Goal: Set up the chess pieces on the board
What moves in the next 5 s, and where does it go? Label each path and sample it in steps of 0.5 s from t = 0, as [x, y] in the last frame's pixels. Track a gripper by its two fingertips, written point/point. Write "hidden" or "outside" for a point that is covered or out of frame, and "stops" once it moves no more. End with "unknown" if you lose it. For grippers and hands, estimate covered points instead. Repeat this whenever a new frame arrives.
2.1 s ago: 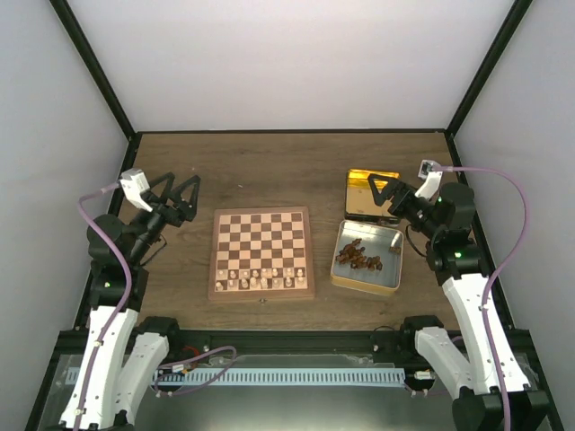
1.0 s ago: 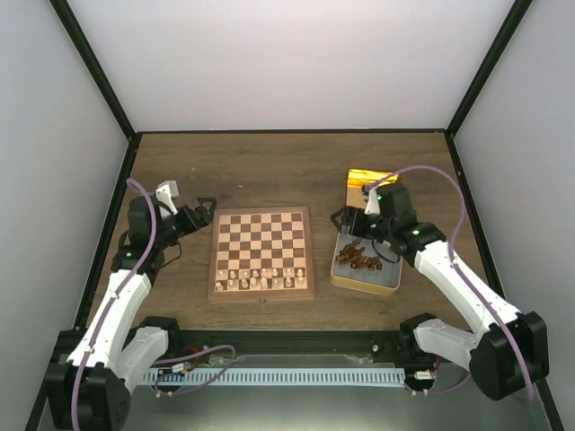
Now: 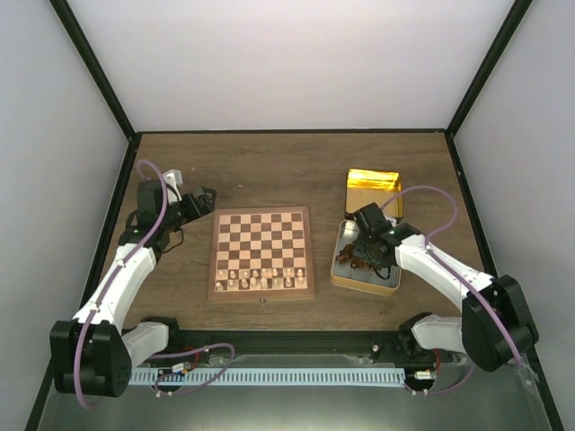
dark chess queen: hidden hidden [349, 228] [335, 226] [290, 215] [257, 194] [250, 191] [250, 189] [249, 189] [256, 189] [263, 188]
dark chess pawn: [362, 264] [362, 264] [348, 227] [332, 221] [285, 212] [252, 193] [245, 190] [244, 189] [243, 189] [235, 194] [227, 199]
robot's left gripper: [190, 203]/[215, 192] [190, 201]/[215, 190] [187, 197]/[213, 187] [197, 204]/[220, 195] [240, 221]/[256, 215] [237, 206]/[250, 211] [238, 198]/[249, 216] [244, 187]/[253, 202] [248, 189]/[253, 197] [249, 194]/[250, 196] [222, 202]/[224, 202]
robot's right gripper: [361, 249]/[376, 254] [367, 257]/[374, 260] [361, 232]/[365, 233] [337, 215]/[340, 216] [289, 205]/[291, 206] [257, 188]/[260, 189] [251, 183]/[254, 185] [250, 185]/[252, 186] [249, 185]/[251, 187] [254, 176]/[257, 177] [265, 200]/[269, 200]

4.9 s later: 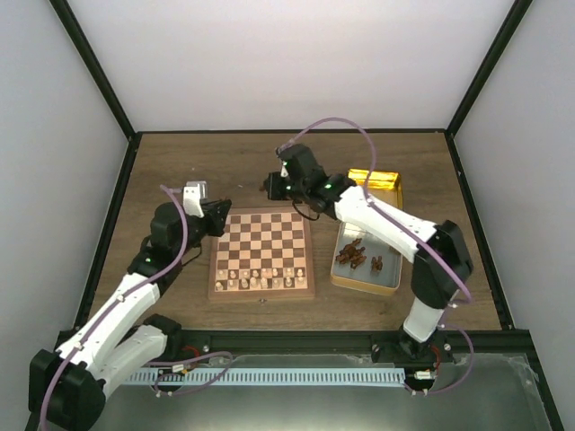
robot's left gripper: [227, 201]/[230, 201] [207, 192]/[211, 192] [204, 189]/[207, 189] [204, 189]/[207, 189] [204, 192]/[208, 192] [205, 193]/[209, 192] [206, 193]/[209, 193] stops
robot's right gripper: [265, 185]/[268, 185] [259, 217]/[263, 216] [257, 220]/[262, 219] [249, 219]/[261, 215] [253, 222]/[261, 219] [255, 221]/[259, 220] [250, 215]/[254, 214] stops

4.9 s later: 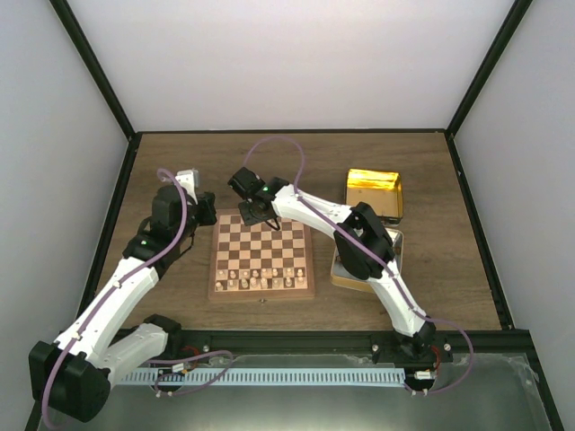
robot's left gripper: [209, 195]/[212, 195] [210, 196]/[213, 196] [210, 196]/[213, 196] [213, 197]/[216, 197] [215, 197]/[218, 197] [236, 197]/[238, 198] [256, 207]/[258, 209] [259, 213]/[260, 214] [257, 218]/[259, 220] [257, 220]/[259, 222] [252, 211]/[263, 220]
robot's right gripper: [253, 215]/[258, 214] [253, 215]/[258, 213] [250, 214]/[259, 211] [246, 208]/[258, 204] [246, 215]/[263, 211] [256, 203]/[271, 201] [256, 207]/[263, 205] [256, 207]/[261, 207] [254, 211]/[259, 210] stops

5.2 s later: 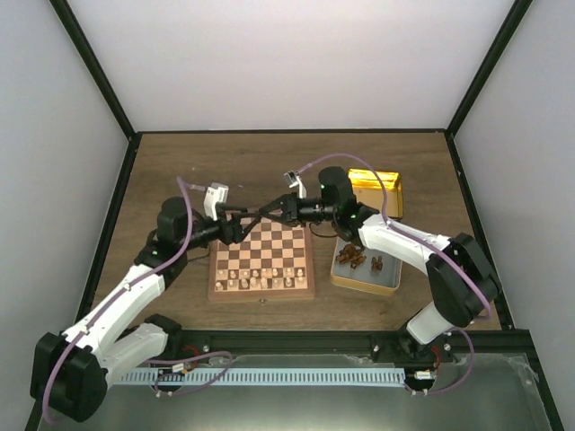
dark chess pawn: hidden [258, 204] [257, 199] [256, 200] [257, 200] [259, 199] hidden hidden [224, 229] stops
robot's left gripper: [247, 210]/[261, 216] [249, 200]/[252, 199] [254, 199]/[254, 198] [254, 200]/[254, 199] [255, 202]/[256, 202] [246, 202]/[248, 201] [214, 217]/[217, 218] [217, 223]/[220, 224] [218, 227]/[222, 228] stops
robot's right gripper: [260, 211]/[263, 213] [260, 197]/[261, 199] [260, 194]/[261, 196] [260, 193]/[260, 196] [259, 193]/[260, 196] [271, 190]/[279, 198] [293, 201]/[306, 208] [296, 204]/[309, 210] stops

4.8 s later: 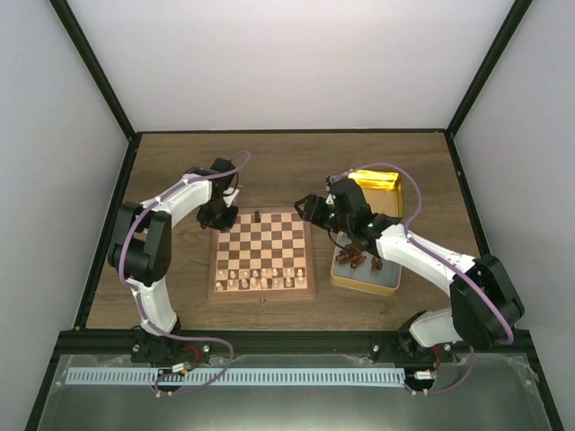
dark chess rook: [350, 251] [350, 251] [350, 251] [350, 251] hidden hidden hidden hidden hidden [297, 216] [297, 216]
robot's left gripper: [221, 228]/[224, 229] [219, 225]/[228, 227] [212, 194]/[227, 195] [210, 181]/[227, 182] stops
robot's right gripper: [296, 204]/[310, 210] [299, 206]/[313, 212] [339, 212]/[353, 219] [347, 243]/[358, 246] [349, 248]/[355, 250] [355, 232]/[358, 233] [325, 216]/[328, 217] [294, 207]/[298, 207] [293, 212]/[298, 212] [293, 204]/[304, 204] [341, 235]/[353, 237]

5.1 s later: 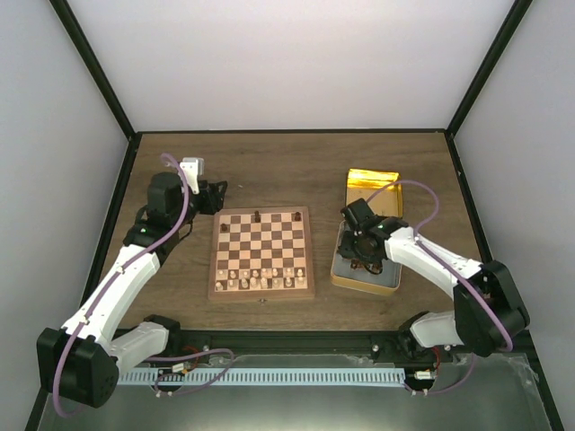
robot's left gripper: [207, 182]/[226, 183] [207, 182]/[225, 183] [206, 181]/[225, 182] [203, 180]/[222, 181] [167, 179]/[190, 175] [142, 184]/[166, 176] [144, 186]/[168, 179] stops
robot's right gripper: [346, 249]/[357, 252] [350, 259]/[356, 261] [349, 242]/[354, 243] [322, 221]/[327, 221] [250, 204]/[255, 203] [223, 206]/[228, 205] [221, 210]/[226, 209] [223, 214]/[230, 212] [223, 216]/[230, 214] stops

